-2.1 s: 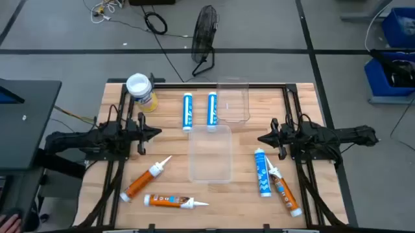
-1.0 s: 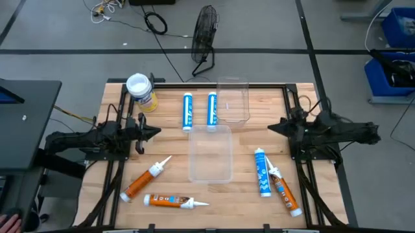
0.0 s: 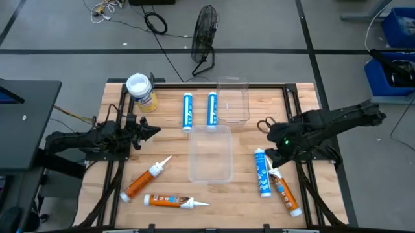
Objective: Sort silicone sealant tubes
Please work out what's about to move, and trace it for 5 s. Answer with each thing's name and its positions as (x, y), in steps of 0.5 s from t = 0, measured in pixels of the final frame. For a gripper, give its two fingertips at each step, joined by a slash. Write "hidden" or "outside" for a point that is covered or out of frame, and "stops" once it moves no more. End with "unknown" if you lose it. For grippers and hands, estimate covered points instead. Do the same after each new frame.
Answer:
orange sealant tube with white nozzle: (283, 188) (283, 188) (283, 188) (283, 188) (283, 187) (284, 183) (284, 179) (279, 171) (271, 156) (264, 134) (255, 108)
robot's left gripper: (161, 129)/(161, 129) (161, 129)/(161, 129) (161, 129)/(161, 129) (161, 129)/(161, 129) (161, 129)/(161, 129) (161, 129)/(161, 129) (160, 127)/(160, 127) (156, 122)/(156, 122) (149, 109)/(147, 112) (169, 103)/(168, 109) (170, 104)/(170, 110)
robot's right gripper: (273, 168)/(277, 167) (279, 177)/(288, 172) (273, 178)/(282, 173) (270, 178)/(280, 173) (271, 180)/(282, 175) (272, 179)/(279, 176) (270, 175)/(276, 171) (268, 161)/(275, 155) (260, 146)/(268, 141) (254, 128)/(261, 121) (252, 100)/(260, 95)

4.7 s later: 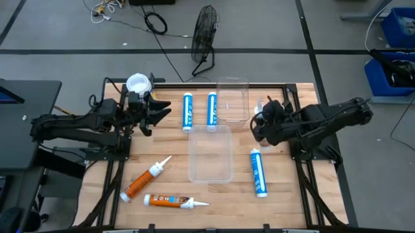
orange sealant tube with white nozzle: (261, 124) (250, 98) (240, 83) (237, 83) (233, 81) (229, 81) stops
robot's left gripper: (172, 103)/(172, 110) (167, 107)/(167, 113) (156, 108)/(157, 113) (152, 109)/(153, 113) (151, 106)/(152, 110) (151, 107)/(153, 110) (151, 106)/(152, 110) (151, 106)/(152, 110) (151, 106)/(152, 110) (151, 107)/(153, 110) (153, 109)/(152, 113)
robot's right gripper: (253, 117)/(261, 111) (245, 90)/(254, 84) (233, 73)/(241, 68) (233, 74)/(240, 70) (225, 76)/(232, 72) (224, 74)/(231, 70) (223, 76)/(231, 71) (223, 76)/(232, 71) (224, 72)/(235, 67) (229, 65)/(240, 58) (247, 59)/(258, 53)

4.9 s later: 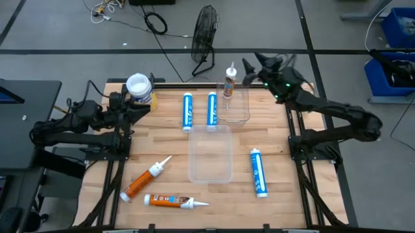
robot's left gripper: (152, 107)/(151, 110) (170, 136)/(167, 141) (163, 170)/(160, 174) (173, 183)/(171, 189) (180, 196)/(180, 204) (180, 191)/(179, 206) (180, 199)/(179, 215) (177, 196)/(177, 213) (176, 194)/(176, 211) (175, 198)/(176, 211) (178, 203)/(179, 213)
robot's right gripper: (243, 59)/(255, 53) (251, 67)/(260, 63) (252, 74)/(261, 70) (249, 80)/(258, 75) (251, 81)/(260, 76) (254, 85)/(262, 79) (255, 88)/(263, 81) stops

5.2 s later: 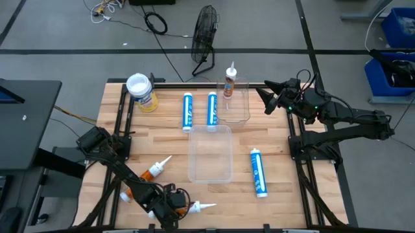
orange sealant tube with white nozzle: (180, 210) (191, 218) (208, 186) (225, 153) (233, 123) (234, 109) (234, 107) (235, 107) (235, 107) (238, 100) (245, 88)
robot's left gripper: (181, 207)/(183, 217) (195, 213)/(196, 224) (207, 195)/(209, 206) (227, 158)/(231, 168) (234, 118)/(239, 123) (235, 109)/(240, 114) (235, 106)/(240, 111) (235, 107)/(240, 112) (234, 106)/(241, 112) (221, 101)/(228, 109) (193, 84)/(200, 95)
robot's right gripper: (256, 88)/(264, 81) (259, 88)/(265, 81) (264, 94)/(265, 86) (272, 98)/(269, 89) (275, 99)/(269, 92) (258, 101)/(249, 92) (247, 98)/(239, 87) (244, 94)/(239, 86) (243, 92)/(239, 86) (245, 87)/(243, 80) (246, 80)/(252, 72)

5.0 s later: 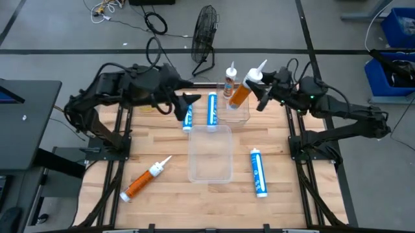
orange sealant tube with white nozzle: (245, 88) (242, 89) (239, 90) (236, 91) (239, 97) stops
robot's left gripper: (193, 84)/(200, 95) (180, 74)/(187, 85) (176, 70)/(184, 79) (177, 70)/(184, 80) (177, 70)/(184, 80) (176, 71)/(184, 81) (176, 71)/(183, 81) (176, 71)/(183, 81) (176, 71)/(183, 81) (175, 73)/(182, 83) (166, 96)/(174, 105)
robot's right gripper: (246, 80)/(252, 72) (238, 76)/(246, 70) (226, 79)/(234, 73) (232, 84)/(239, 79) (236, 89)/(243, 85) (236, 91)/(244, 86) (234, 92)/(242, 88) (232, 95)/(241, 89) (235, 91)/(246, 85) (243, 81)/(253, 75) (242, 78)/(253, 71)

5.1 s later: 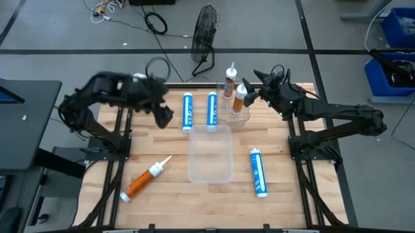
orange sealant tube with white nozzle: (145, 180) (145, 180) (145, 180) (145, 180) (145, 180) (146, 183) (150, 184) (155, 174) (162, 161) (172, 148) (184, 134)
robot's left gripper: (165, 103)/(174, 113) (156, 142)/(165, 156) (149, 158)/(159, 170) (148, 166)/(157, 178) (146, 171)/(155, 182) (146, 177)/(153, 187) (151, 179)/(156, 186) (155, 172)/(161, 177) (162, 157)/(168, 161) (170, 137)/(175, 142) (183, 123)/(187, 128)
robot's right gripper: (242, 78)/(253, 71) (246, 84)/(256, 76) (245, 91)/(254, 81) (245, 92)/(254, 82) (245, 92)/(254, 82) (245, 92)/(254, 82) (245, 91)/(254, 82) (245, 91)/(254, 82) (241, 98)/(247, 89) (240, 108)/(241, 100) (237, 112)/(235, 106)

